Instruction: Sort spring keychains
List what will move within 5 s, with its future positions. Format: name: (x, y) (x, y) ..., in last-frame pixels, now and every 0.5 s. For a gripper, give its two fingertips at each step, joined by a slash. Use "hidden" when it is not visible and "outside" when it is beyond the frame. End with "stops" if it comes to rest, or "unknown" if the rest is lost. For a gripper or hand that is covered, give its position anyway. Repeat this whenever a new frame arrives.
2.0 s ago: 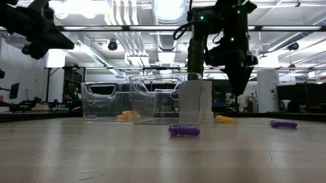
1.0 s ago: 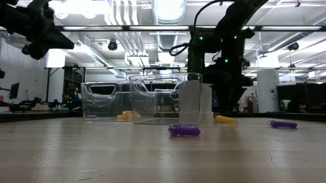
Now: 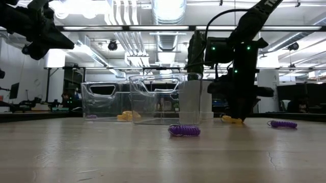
yellow spring keychain: (231, 119) (225, 91) (190, 35) (141, 4) (112, 6) (103, 8) (105, 11) (108, 15) (112, 19) (115, 23) (114, 22)
robot's left gripper: (75, 51)/(75, 49) (75, 50)/(75, 49) (79, 44)/(79, 42) (86, 18)/(86, 16) (90, 6)/(90, 3) (97, 14)/(97, 12) (102, 19)/(102, 16) (104, 21)/(104, 13) (108, 25)/(109, 17) (113, 29)/(114, 21) (112, 21)/(111, 13)
robot's right gripper: (239, 128)/(245, 128) (237, 106)/(238, 106) (199, 39)/(200, 39) (140, 5)/(141, 6) (113, 11)/(113, 11) (111, 15)/(111, 16) (112, 17)/(112, 17) (115, 19)/(115, 19) (116, 20)/(116, 20) (117, 22)/(117, 22) (118, 24)/(118, 24)

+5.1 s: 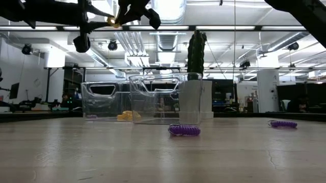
yellow spring keychain: (114, 22) (114, 33) (115, 43) (117, 60) (119, 80) (121, 100) (122, 109) stops
robot's left gripper: (113, 22)/(113, 16) (114, 23)/(114, 22) (113, 33)/(113, 32) (117, 64)/(118, 64) (123, 82)/(124, 82) (122, 99)/(123, 99) (121, 109)/(121, 109) stops
robot's right gripper: (118, 24)/(118, 24) (115, 24)/(116, 25) (119, 24)/(127, 29) (139, 18)/(148, 24) (139, 3)/(148, 11) (148, 1)/(157, 10) stops

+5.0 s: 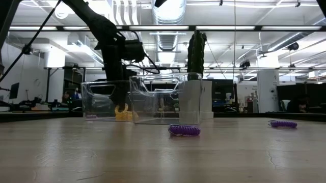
robot's left gripper: (120, 107)/(122, 108) (116, 98)/(123, 98) (98, 59)/(104, 62) (86, 85)/(93, 86) (86, 102)/(93, 102) (81, 109)/(88, 110) (82, 112)/(90, 112) (82, 112)/(90, 112) (81, 113)/(90, 113) (83, 116)/(91, 116) (79, 115)/(88, 116)

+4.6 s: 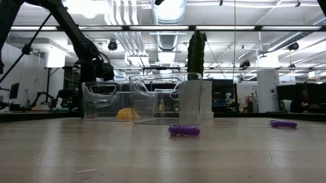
purple spring keychain: (92, 116) (90, 116) (89, 116) (78, 110) (84, 83) (84, 69) (97, 53) (129, 21) (155, 3) (180, 1) hidden
robot's left gripper: (82, 116)/(91, 116) (79, 115)/(88, 116) (80, 116)/(82, 116) (76, 107)/(76, 107) (81, 76)/(81, 76) (81, 60)/(81, 60) (90, 50)/(90, 50) (122, 18)/(122, 18) outside outside outside
robot's right gripper: outside/(157, 6) outside/(157, 6) outside/(157, 6) outside/(157, 6) outside/(157, 6) outside/(157, 6) outside/(170, 4) outside outside outside outside

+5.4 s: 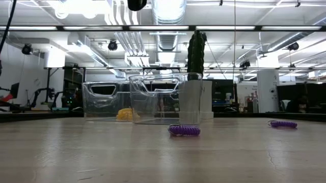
purple spring keychain: hidden hidden hidden hidden hidden hidden (186, 25) (178, 47) (173, 70) (173, 85) (171, 100)
robot's left gripper: outside outside outside outside outside outside outside (119, 23)/(124, 19) (92, 39)/(97, 36) (83, 62)/(87, 59) (78, 75)/(82, 72)
robot's right gripper: outside outside outside outside outside outside (186, 10)/(186, 11) (170, 50)/(170, 50) (174, 76)/(174, 76) (172, 79)/(174, 79) (215, 65)/(217, 66)

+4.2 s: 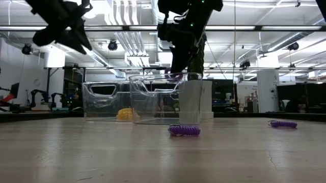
purple spring keychain: (174, 76) (172, 91) (170, 106) (169, 118) stops
purple spring keychain: (283, 124) (283, 124) (283, 124) (283, 124) (283, 124) (283, 124) (284, 125) (283, 120) (271, 104) hidden (170, 11)
robot's left gripper: (87, 50)/(92, 47) (80, 68)/(85, 65) (79, 76)/(83, 72) (84, 72)/(87, 68) (85, 70)/(89, 66) (95, 59)/(98, 54) stops
robot's right gripper: (172, 78)/(172, 78) (174, 77)/(177, 78) (241, 56)/(242, 58) (268, 75)/(274, 77) (278, 99)/(287, 100) (288, 120)/(297, 119) (288, 135)/(296, 131) (288, 133)/(289, 133) (268, 97)/(268, 97) outside outside

